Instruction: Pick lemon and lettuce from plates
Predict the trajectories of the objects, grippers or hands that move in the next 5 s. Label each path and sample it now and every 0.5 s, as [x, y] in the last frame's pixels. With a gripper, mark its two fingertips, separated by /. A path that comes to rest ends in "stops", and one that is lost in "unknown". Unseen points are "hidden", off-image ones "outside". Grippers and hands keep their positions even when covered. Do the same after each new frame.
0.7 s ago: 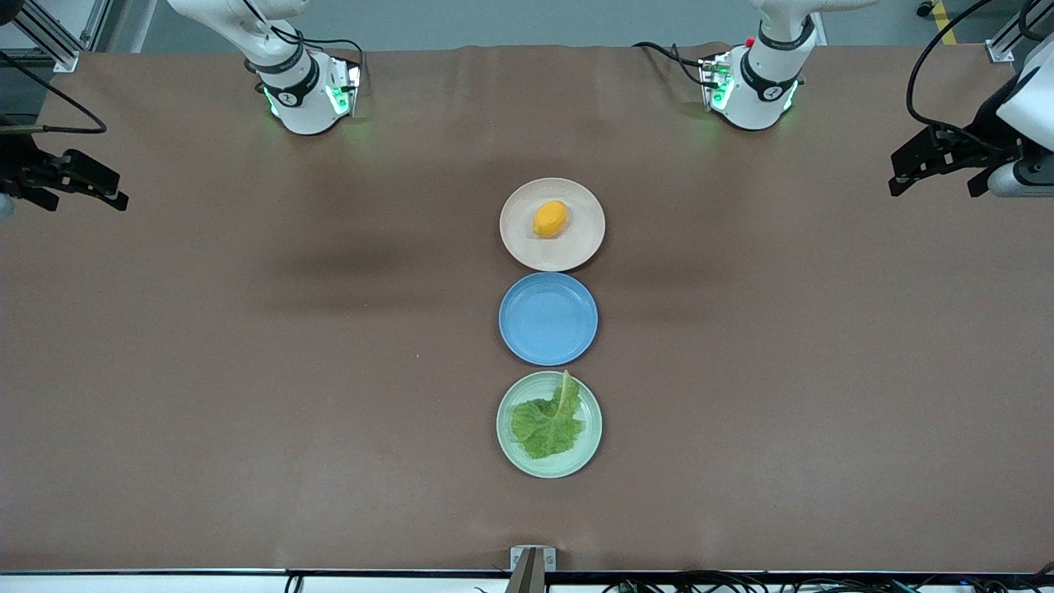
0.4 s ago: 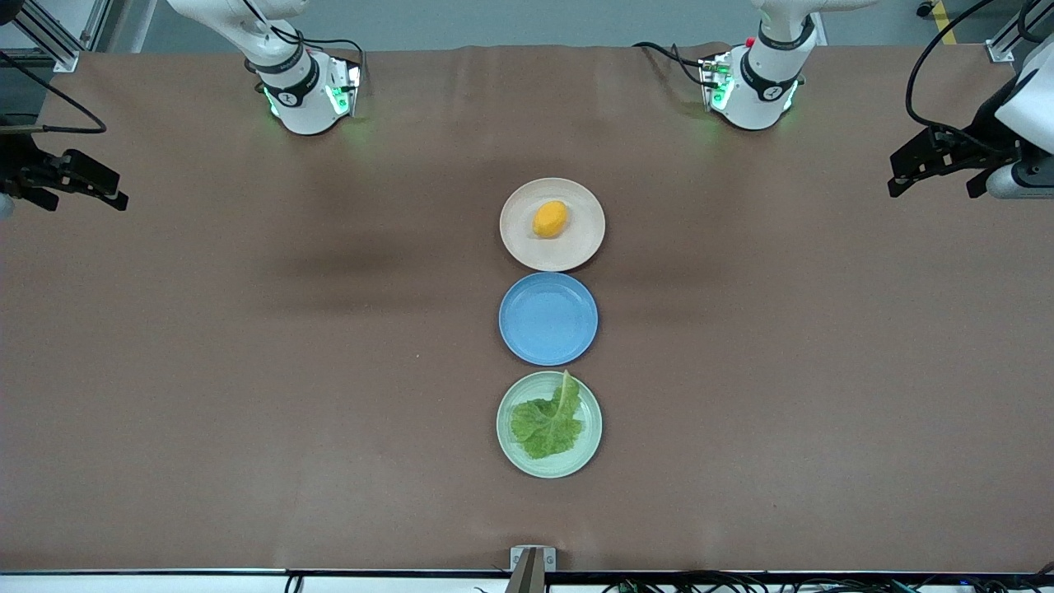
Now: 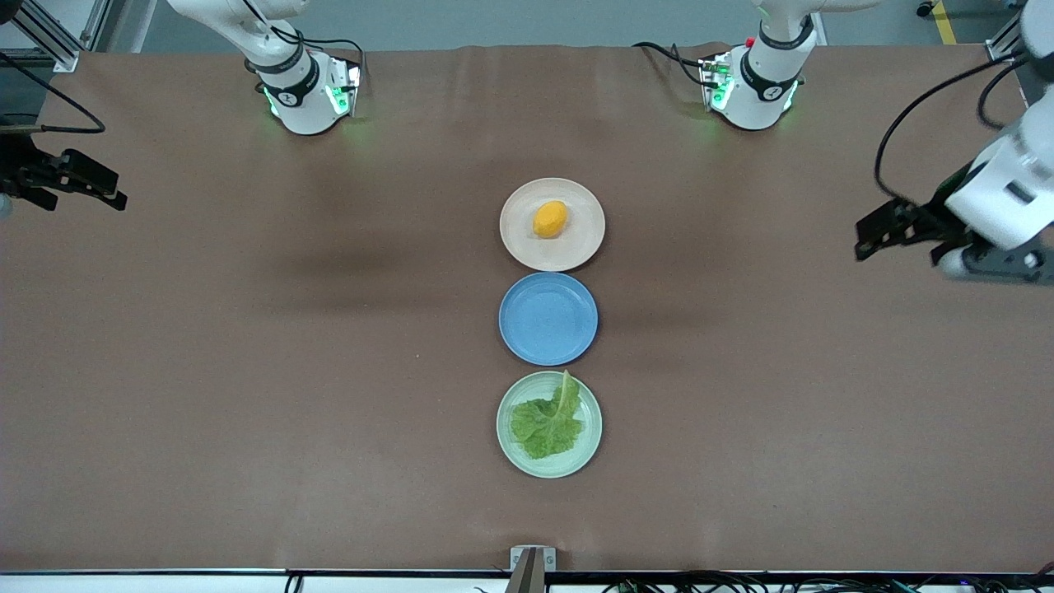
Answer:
yellow lemon: [550, 219] [550, 219] [550, 219] [550, 219] [550, 219] [550, 219] [550, 219] [550, 221] [550, 225] [518, 249] [421, 296]
green lettuce leaf: [548, 420] [548, 420] [548, 420] [548, 420] [548, 421] [570, 434] [647, 455] [717, 412] [746, 375] stops
robot's left gripper: [858, 256]/[928, 261] [698, 340]/[757, 354] [577, 382]/[625, 397] [549, 394]/[581, 406] [559, 398]/[570, 403] [568, 411]/[570, 412] [664, 426]/[666, 427] [760, 390]/[763, 390] [761, 350]/[780, 353] [788, 345]/[845, 350] [873, 318]/[943, 315]
robot's right gripper: [59, 205]/[123, 205] [72, 227]/[133, 227] [102, 276]/[159, 278] [218, 269]/[267, 289] [366, 239]/[406, 268] [478, 188]/[514, 215] [531, 192]/[563, 215] [535, 211]/[566, 232] [543, 219]/[565, 233] [521, 240]/[544, 254] [404, 303]/[431, 314]

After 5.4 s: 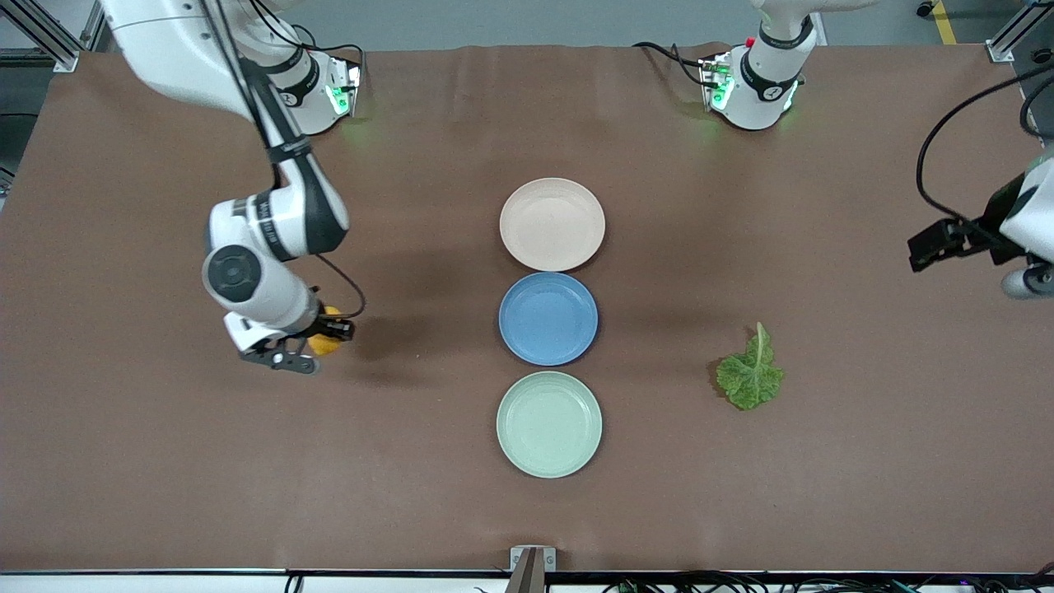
yellow lemon: [326, 333] [290, 337] [283, 336] [287, 337] stops
robot's left gripper: [916, 268]/[990, 262] [914, 203]/[986, 197] [908, 190]/[979, 183] [910, 191]/[981, 184] [918, 191]/[989, 184] [927, 192]/[998, 183] [926, 187]/[997, 178] [925, 185]/[997, 177] [925, 178]/[998, 171] stops
robot's right gripper: [316, 329]/[345, 336] [275, 337]/[302, 338] [271, 336]/[297, 334] [279, 340]/[305, 338] [271, 344]/[308, 341] [240, 347]/[282, 343] [158, 329]/[207, 327] [98, 298]/[154, 298] [60, 287]/[118, 290] [52, 266]/[110, 270] [55, 250]/[113, 252]

